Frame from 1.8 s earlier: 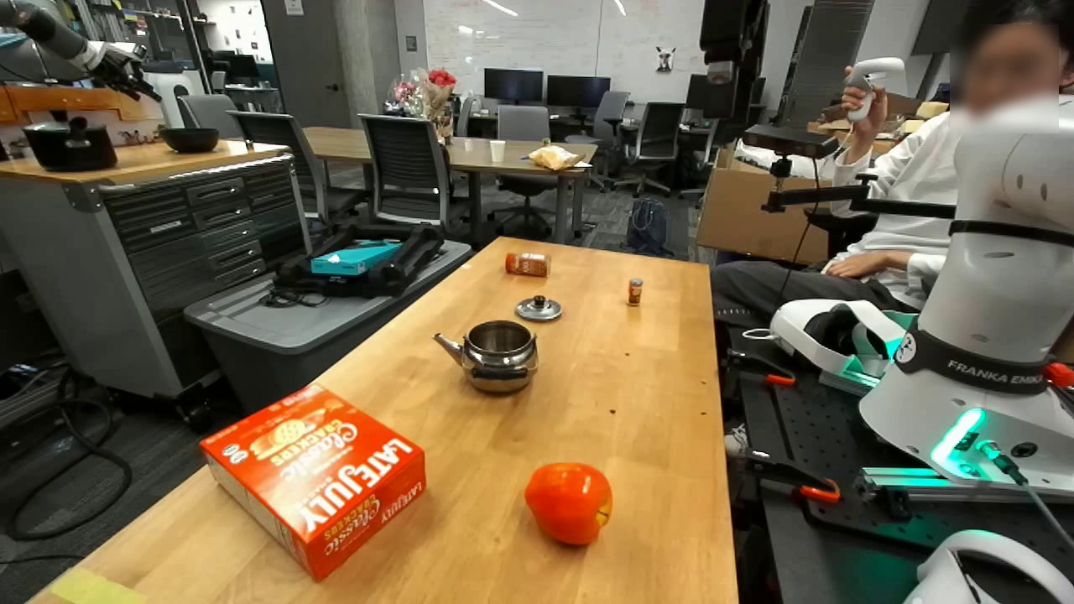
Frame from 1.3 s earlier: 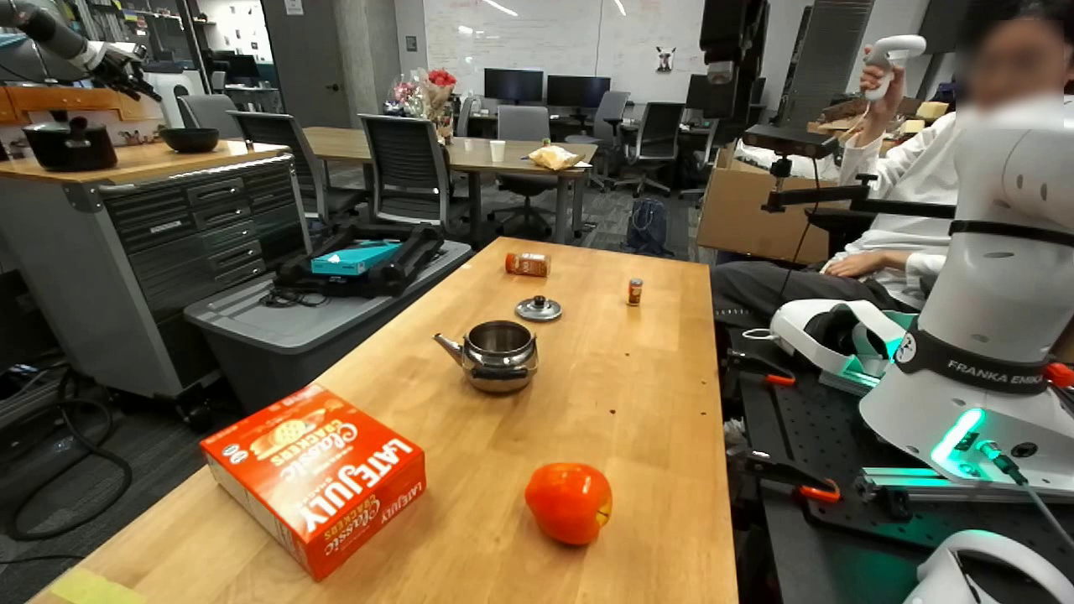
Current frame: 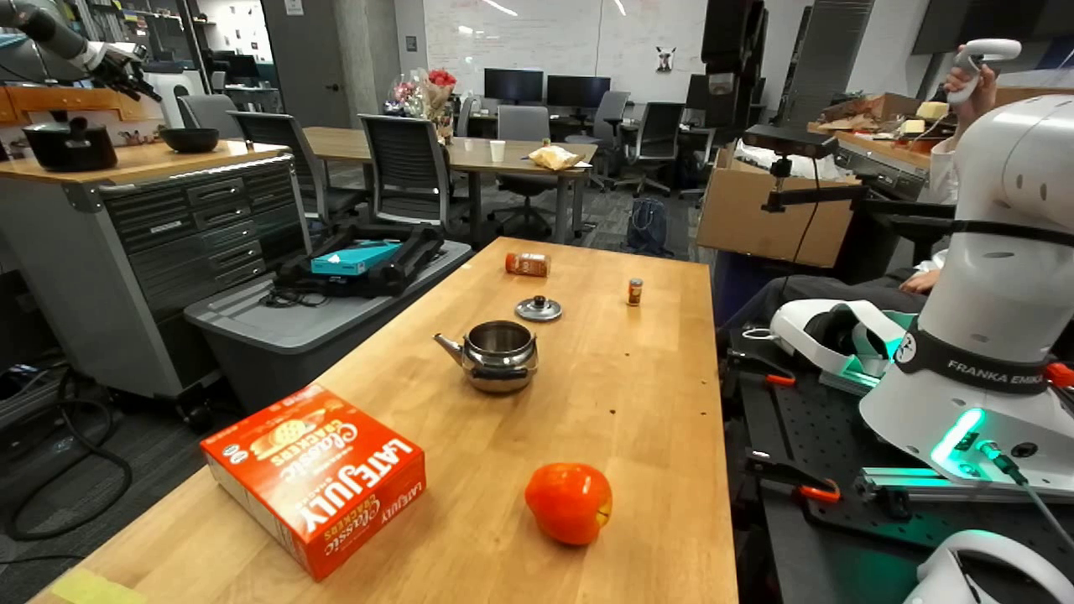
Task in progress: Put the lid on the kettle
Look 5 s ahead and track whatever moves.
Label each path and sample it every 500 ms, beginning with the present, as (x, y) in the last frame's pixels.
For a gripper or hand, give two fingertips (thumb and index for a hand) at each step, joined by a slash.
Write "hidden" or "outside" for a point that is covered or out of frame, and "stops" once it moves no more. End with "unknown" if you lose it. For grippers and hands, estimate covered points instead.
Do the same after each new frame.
human hand on the left: (973, 70)/(951, 70) (936, 78)/(916, 78) (911, 94)/(891, 94) (887, 107)/(867, 104) (874, 114)/(852, 111) (852, 136)/(832, 131) (839, 156)/(822, 153) (837, 174)/(821, 173) (837, 190)/(820, 192) (834, 203)/(817, 205) (832, 209)/(813, 213)
gripper: (732, 129)/(717, 127) (714, 116)/(696, 117) (687, 88)/(665, 88) (649, 91)/(624, 87) (612, 102)/(581, 98) (591, 78)/(555, 68) (579, 85)/(540, 76) (561, 135)/(522, 134) (547, 171)/(508, 170) (551, 178)/(512, 176) (562, 187)/(524, 187)

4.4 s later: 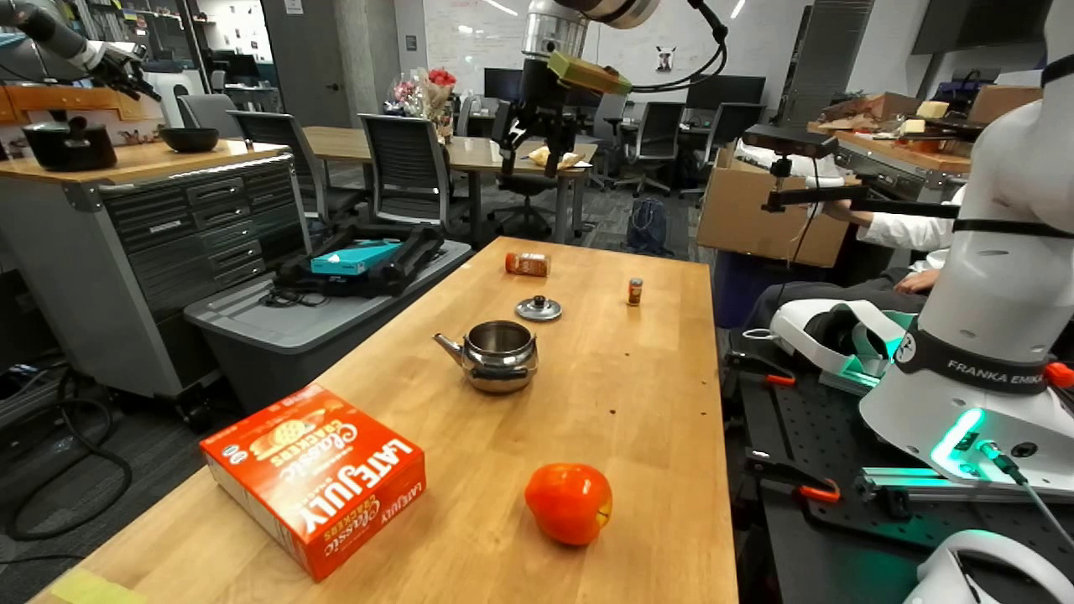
human hand on the left: (834, 201)/(817, 203) (832, 208)/(814, 211) (828, 219)/(809, 223) (823, 232)/(804, 236) (817, 242)/(799, 248) (813, 253)/(794, 258) (812, 261)/(792, 266) (812, 268)/(792, 272) (812, 272)/(792, 277) stops
gripper: (548, 177)/(509, 176) (561, 184)/(522, 183) (565, 201)/(528, 202) (568, 213)/(530, 216) (568, 230)/(531, 235) (564, 243)/(528, 249) (559, 256)/(524, 264) (557, 266)/(522, 275) (560, 276)/(525, 286) (565, 282)/(530, 293) (568, 286)/(534, 296)

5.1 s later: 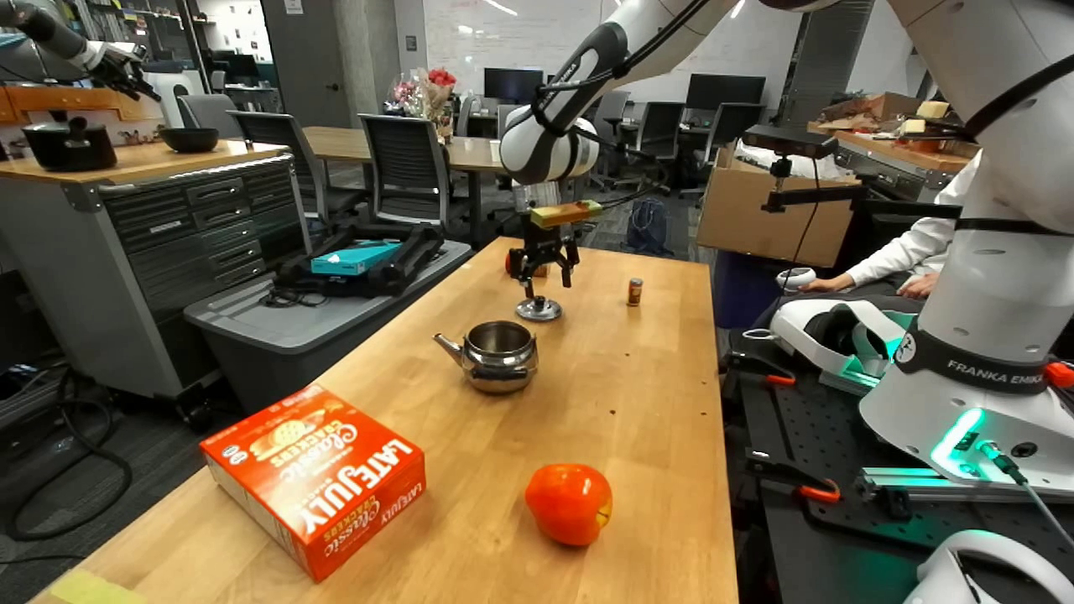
silver lid with black knob: (539, 309) (539, 309) (540, 309) (535, 304) (527, 295) (518, 290) (508, 299) (502, 318) (501, 328) stops
human hand on the left: (807, 280)/(787, 284) (807, 279)/(787, 282) (810, 275)/(789, 278) (819, 257)/(799, 260) (832, 230)/(814, 231) (841, 207)/(824, 208) (833, 206)/(814, 211) (831, 210)/(810, 218) (833, 220)/(809, 228) (835, 229)/(809, 236) (846, 212)/(821, 213)
gripper: (567, 287)/(533, 298) (562, 292)/(529, 303) (550, 299)/(535, 304) (544, 298)/(533, 302) (532, 288)/(521, 291) (525, 277)/(515, 281) (514, 287)/(503, 292) (507, 306)/(497, 312) (505, 318)/(496, 324) (507, 320)/(498, 326) (515, 314)/(506, 321)

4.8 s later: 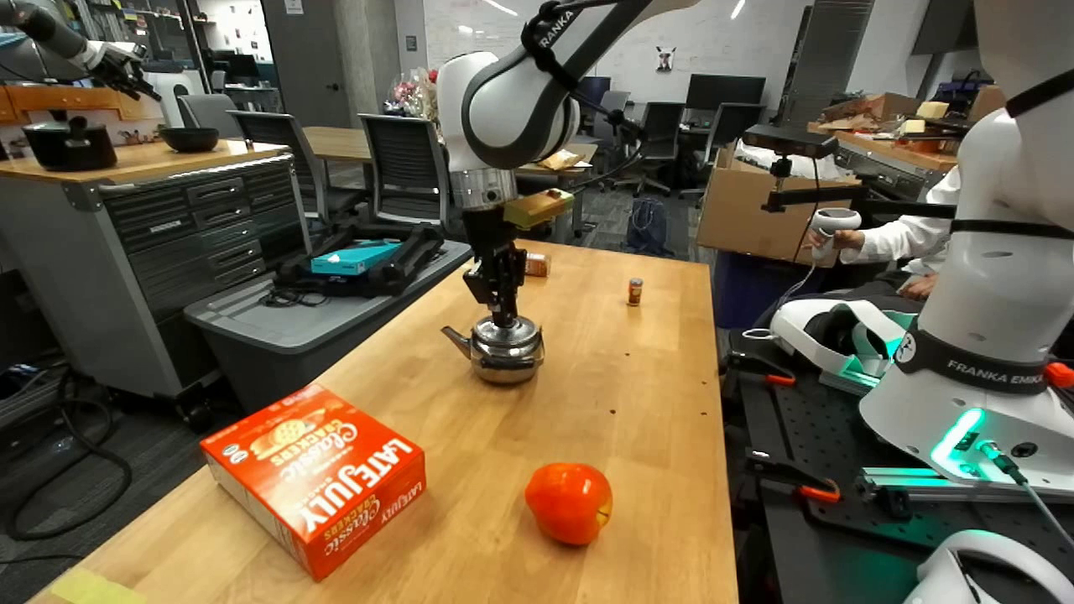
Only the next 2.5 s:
human hand on the left: (837, 233)/(811, 238) (859, 181)/(836, 175) (882, 156)/(860, 151) (905, 133)/(885, 129) (918, 123)/(898, 121) (921, 125)/(901, 124)
gripper: (511, 316)/(503, 323) (521, 308)/(503, 324) (513, 271)/(486, 294) (530, 218)/(507, 239) (583, 197)/(569, 219) (637, 152)/(629, 169)

